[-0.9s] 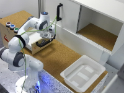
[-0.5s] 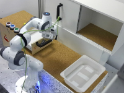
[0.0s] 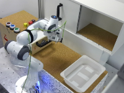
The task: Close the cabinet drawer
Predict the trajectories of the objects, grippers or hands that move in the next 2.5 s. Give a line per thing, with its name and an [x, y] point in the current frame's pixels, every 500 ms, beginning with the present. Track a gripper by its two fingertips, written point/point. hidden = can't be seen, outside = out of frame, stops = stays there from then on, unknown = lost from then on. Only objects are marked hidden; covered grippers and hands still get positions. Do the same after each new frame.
wooden drawer with black handle: [36, 41] [36, 41] [36, 41] [36, 41] [36, 40] [34, 39]
gripper: [56, 40]/[49, 39] [57, 44]/[50, 41] [56, 45]/[50, 43] [53, 43]/[50, 42] [50, 42]/[50, 42] [48, 39]/[48, 39]

